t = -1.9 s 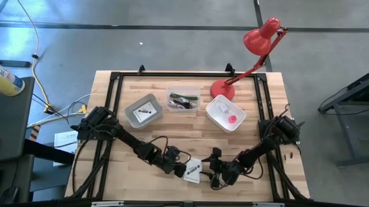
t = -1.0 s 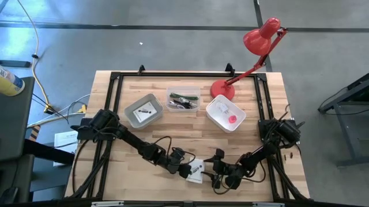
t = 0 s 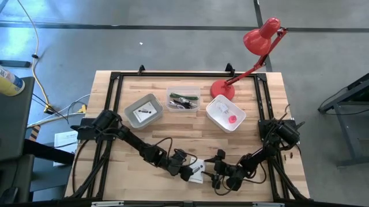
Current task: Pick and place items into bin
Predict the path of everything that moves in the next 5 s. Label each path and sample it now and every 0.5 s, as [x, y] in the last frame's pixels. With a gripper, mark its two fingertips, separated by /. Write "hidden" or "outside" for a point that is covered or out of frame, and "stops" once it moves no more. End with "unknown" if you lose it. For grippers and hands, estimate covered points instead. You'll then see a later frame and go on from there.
small white box: [195, 171] [195, 171] [198, 166] [200, 161] [201, 155] [192, 142] [184, 129] [154, 106] [142, 104] [143, 106] [144, 108]
robot's left gripper: [191, 169]/[195, 172] [195, 166]/[198, 168] [196, 165]/[197, 166] [198, 161]/[199, 161] [201, 156]/[201, 156] [201, 149]/[201, 149] [183, 133]/[183, 133] [157, 114]/[157, 114] [147, 107]/[147, 107] [145, 106]/[145, 106] [144, 106]/[144, 106]
robot's right gripper: [203, 170]/[205, 161] [203, 170]/[205, 160] [204, 172]/[205, 162] [208, 167]/[209, 156] [218, 159]/[219, 148] [221, 162]/[221, 151] [221, 163]/[222, 152] [218, 156]/[220, 146] [218, 154]/[219, 144] [217, 153]/[219, 142] [216, 151]/[219, 141]

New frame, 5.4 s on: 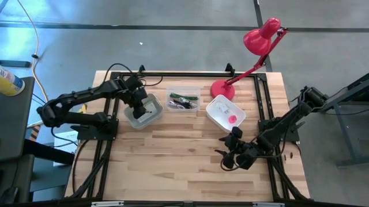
robot's left gripper: [146, 109]/[146, 109] [144, 107]/[145, 109] [143, 106]/[145, 111] [144, 107]/[146, 113] [143, 106]/[146, 112] [142, 96]/[144, 103] [154, 89]/[156, 98] [160, 107]/[159, 117] [145, 113]/[144, 123] [137, 112]/[137, 121] [137, 111]/[137, 120]
robot's right gripper: [215, 149]/[218, 140] [215, 149]/[219, 140] [215, 148]/[218, 138] [215, 147]/[219, 138] [216, 147]/[219, 137] [216, 147]/[220, 137] [214, 151]/[216, 141] [215, 150]/[216, 139] [220, 142]/[220, 130] [230, 120]/[230, 108] [235, 118]/[233, 109]

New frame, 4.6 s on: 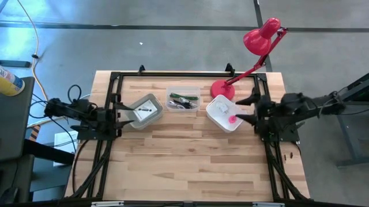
robot's left gripper: [135, 111]/[135, 121] [137, 111]/[137, 120] [137, 107]/[138, 115] [137, 104]/[138, 113] [141, 111]/[141, 120] [145, 115]/[145, 123] [144, 111]/[145, 119] [146, 114]/[146, 122] stops
robot's right gripper: [234, 116]/[233, 105] [236, 120]/[233, 111] [236, 120]/[234, 112] [237, 119]/[233, 111] [235, 121]/[232, 112] [233, 121]/[232, 113] stops

